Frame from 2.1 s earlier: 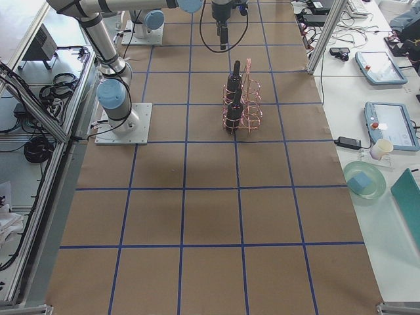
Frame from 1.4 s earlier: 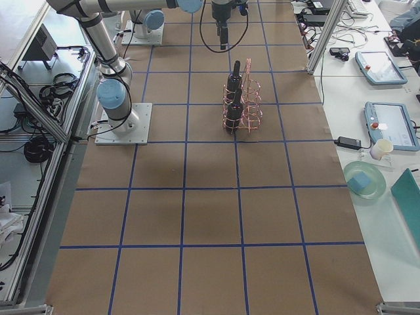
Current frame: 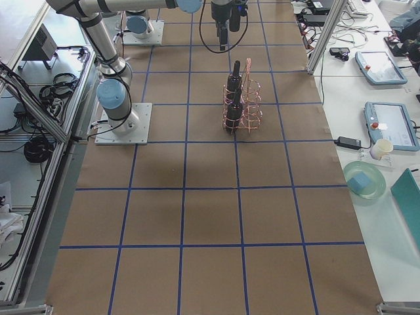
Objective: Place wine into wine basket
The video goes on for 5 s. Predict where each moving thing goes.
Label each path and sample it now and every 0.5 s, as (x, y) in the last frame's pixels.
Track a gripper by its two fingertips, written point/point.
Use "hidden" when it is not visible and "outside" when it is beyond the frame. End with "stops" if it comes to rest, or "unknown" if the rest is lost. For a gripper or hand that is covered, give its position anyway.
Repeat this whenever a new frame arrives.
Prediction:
dark wine bottle: (235, 16) (224, 22) (213, 28) (206, 32) (205, 33) stops
right black gripper (near arm): (222, 51)/(222, 47) (223, 51)/(223, 48) (223, 51)/(223, 48) (223, 51)/(223, 48) (222, 51)/(222, 48) (222, 51)/(222, 47) (216, 40)/(216, 37) (208, 25)/(208, 22) (201, 11)/(201, 8) (200, 14)/(200, 11) (199, 18)/(199, 15)

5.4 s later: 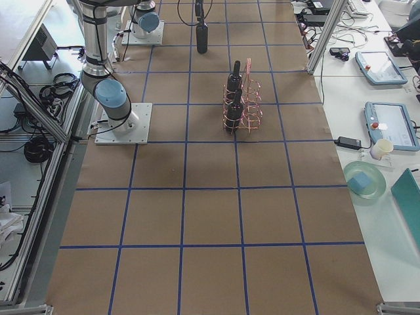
dark wine bottle: (202, 35) (202, 35) (202, 35) (203, 34) (207, 33) (210, 46) (214, 59) (219, 67) (226, 74) (232, 77) (237, 81)
right black gripper (near arm): (199, 21)/(199, 18) (200, 21)/(200, 18) (201, 22)/(201, 19) (202, 20)/(202, 17) (207, 18)/(207, 15) (212, 26)/(212, 24) (216, 35)/(216, 33) (222, 45)/(222, 43) (230, 54)/(230, 51) (235, 58)/(235, 55) (240, 62)/(240, 60)

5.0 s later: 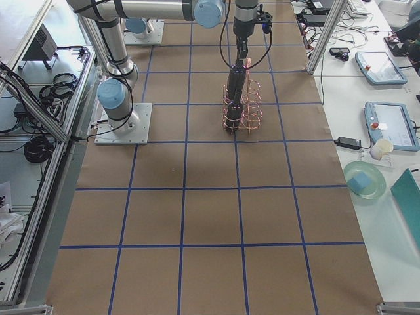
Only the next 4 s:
dark wine bottle: (237, 81) (237, 83) (237, 85) (236, 90) (235, 95) (235, 98) stops
right black gripper (near arm): (240, 62)/(240, 60) (240, 65)/(240, 62) (240, 68)/(240, 65) (239, 74)/(239, 71) (239, 80)/(239, 77) (238, 83)/(238, 80) (238, 78)/(238, 75) (235, 67)/(235, 64) (227, 46)/(227, 42)

